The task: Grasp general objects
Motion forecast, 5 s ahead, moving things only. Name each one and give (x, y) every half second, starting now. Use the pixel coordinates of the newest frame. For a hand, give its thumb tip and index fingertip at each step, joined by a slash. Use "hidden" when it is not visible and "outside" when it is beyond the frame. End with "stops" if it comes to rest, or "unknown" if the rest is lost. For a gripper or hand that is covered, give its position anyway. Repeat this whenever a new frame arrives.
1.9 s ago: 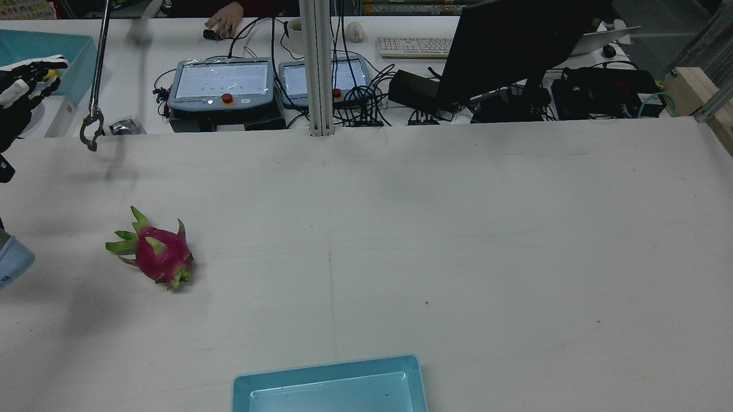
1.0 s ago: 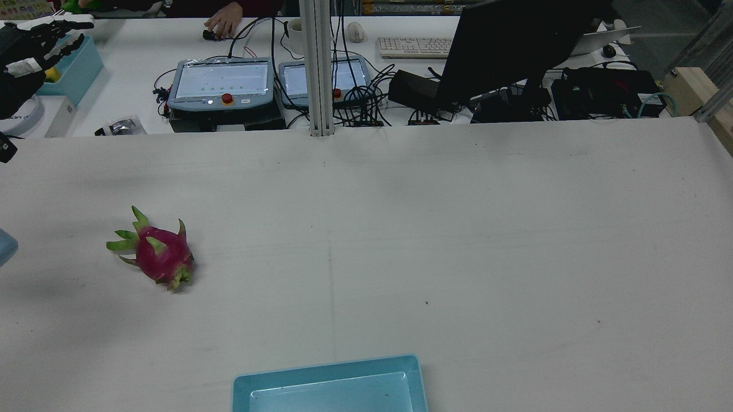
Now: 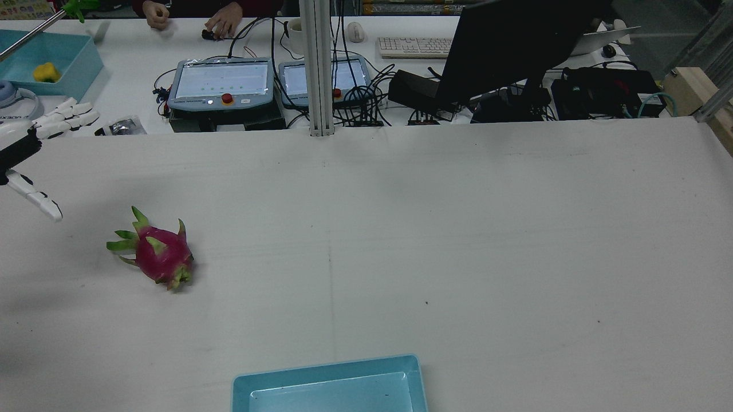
white and black robot hand: (60, 217)/(99, 114) (96, 247)/(137, 144) (133, 276)/(176, 174) (147, 306)/(196, 207) (180, 301)/(224, 209) (181, 295)/(223, 203) (168, 299)/(213, 206) (157, 305)/(203, 209) (159, 307)/(201, 210) (158, 308)/(199, 212) (160, 305)/(190, 218)

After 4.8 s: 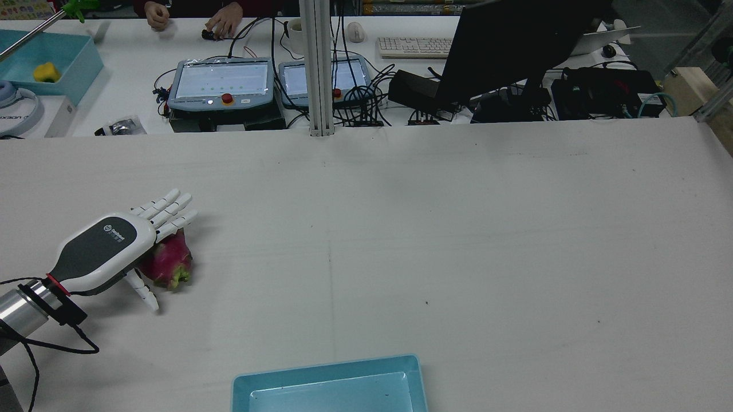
pink dragon fruit: (158, 253) (155, 255) (152, 256) (146, 235) (139, 204) (147, 188) (181, 222) (223, 285) (257, 346) (272, 376) (275, 382)
white and black robot hand: (157, 309)/(197, 213) (164, 301)/(181, 225) (170, 292)/(166, 235) (163, 259)/(164, 213) (148, 212)/(166, 176) (132, 175)/(179, 151) (155, 208)/(223, 200) (197, 288)/(269, 271) (230, 364)/(304, 333) (243, 403)/(320, 365) (244, 410)/(323, 369)

